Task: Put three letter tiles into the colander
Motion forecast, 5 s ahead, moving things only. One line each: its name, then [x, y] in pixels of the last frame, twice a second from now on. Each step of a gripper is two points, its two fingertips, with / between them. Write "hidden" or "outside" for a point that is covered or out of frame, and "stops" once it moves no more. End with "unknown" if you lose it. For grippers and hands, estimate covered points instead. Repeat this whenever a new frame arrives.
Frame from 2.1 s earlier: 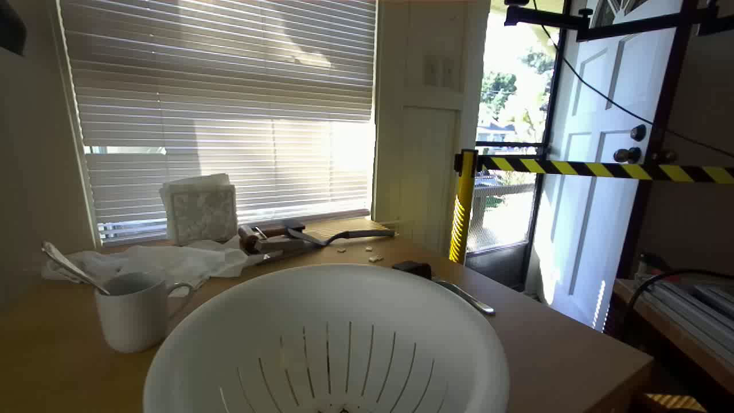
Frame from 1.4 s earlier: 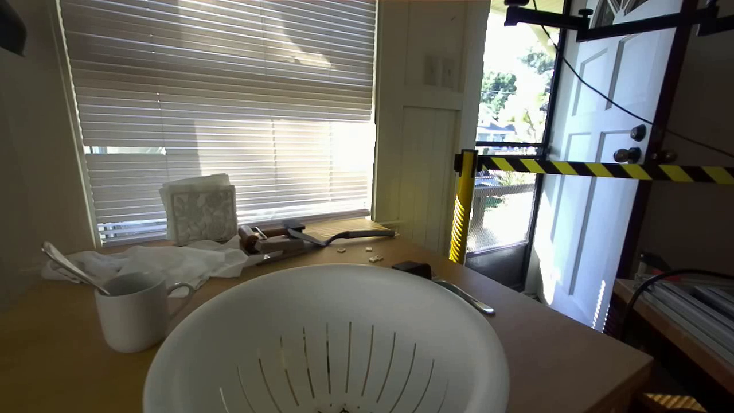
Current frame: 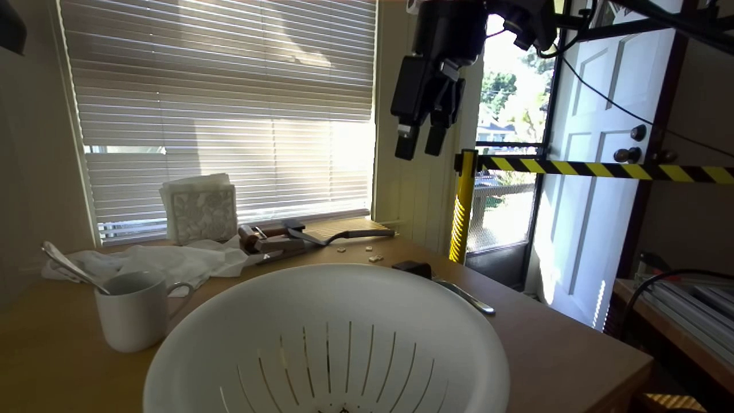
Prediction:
gripper: [429, 154]/[402, 158] [419, 160]/[387, 163] [395, 208]/[359, 212] [367, 239]/[331, 249] [339, 248]/[300, 255] [342, 248]/[304, 255] [337, 259]/[296, 266] [327, 277]/[285, 281] [325, 289]/[287, 292] [317, 291]/[297, 292] [319, 292]/[306, 294]

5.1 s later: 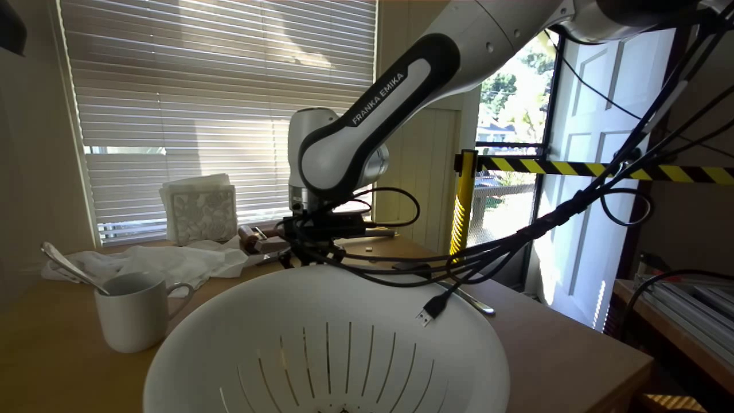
small cream letter tile: hidden [280, 257] [264, 190] [263, 154] [334, 155] [357, 271] [335, 410] stops
gripper: [317, 292]/[308, 293] [288, 262]/[277, 263] [262, 189]/[250, 185] [262, 156]/[251, 145] [336, 172]/[333, 156] [448, 205]/[455, 139] [414, 243]/[401, 184] [343, 205]/[319, 183] [328, 225]/[301, 222] [321, 236]/[292, 238] [344, 259]/[310, 264]

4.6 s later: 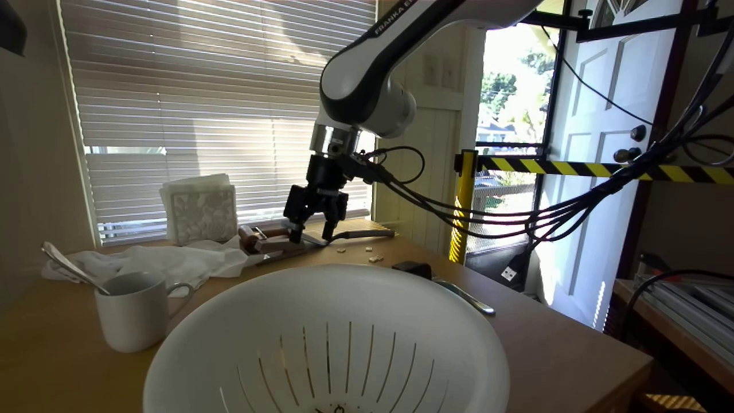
gripper: [326, 240]/[297, 243] [345, 262]/[309, 267] [352, 273]/[315, 279] [349, 285]/[322, 291] [351, 294]/[324, 301] [346, 292]/[320, 300] [347, 294]/[324, 301] [340, 296]/[330, 299] [316, 288]/[308, 290] [277, 217]/[267, 212] [232, 153]/[221, 138]

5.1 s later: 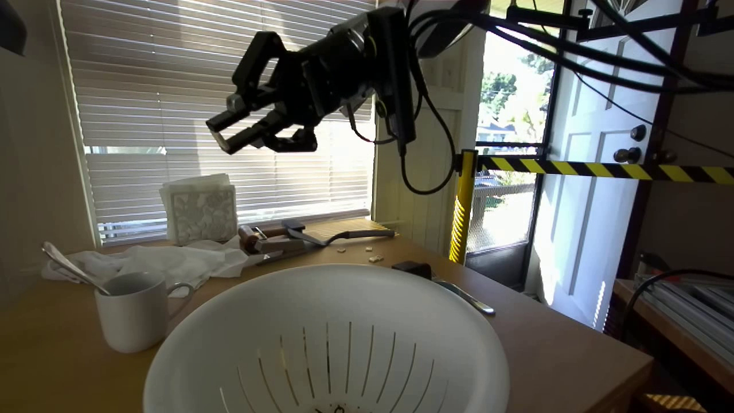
small cream letter tile: [219, 138] [304, 198] hidden hidden hidden hidden hidden hidden hidden hidden hidden
gripper: [226, 151]/[215, 134] [302, 234]/[293, 185] [409, 264]/[397, 168] [337, 218]/[326, 143] [321, 194]/[305, 153] [331, 218]/[309, 207] [337, 227]/[313, 228] [354, 248]/[332, 261] [349, 248]/[327, 265] [347, 261]/[323, 279] [346, 272]/[326, 287]

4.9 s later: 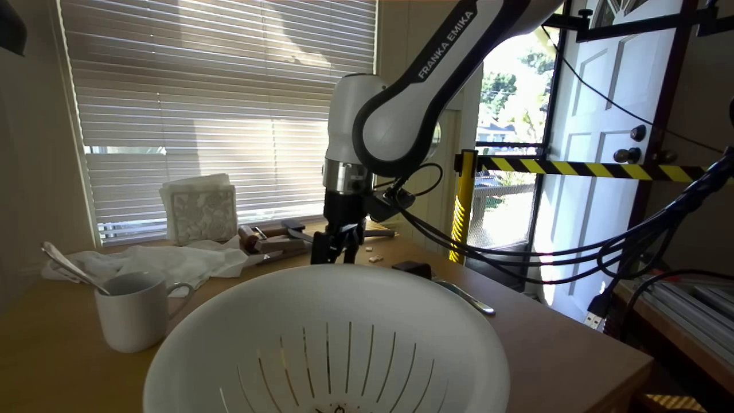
gripper: [347, 267]/[325, 284] [344, 280]/[329, 293] [342, 288]/[326, 301] [336, 297]/[324, 307] [332, 300]/[327, 304] [307, 284]/[307, 284] [315, 273]/[304, 277] [335, 272]/[308, 283] [350, 277]/[320, 291] [350, 282]/[328, 293] [351, 288]/[328, 301]

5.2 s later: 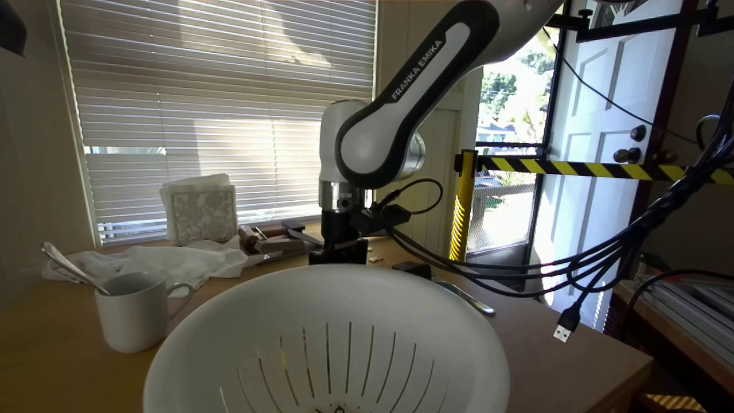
gripper: [350, 290]/[328, 303] [347, 293]/[326, 305] [345, 299]/[326, 310] [341, 300]/[331, 305] [339, 301]/[331, 306] [343, 301]/[329, 310] [345, 301]/[333, 309] [345, 303]/[336, 308] [338, 300]/[338, 300] [346, 295]/[332, 304] [361, 277]/[344, 295]

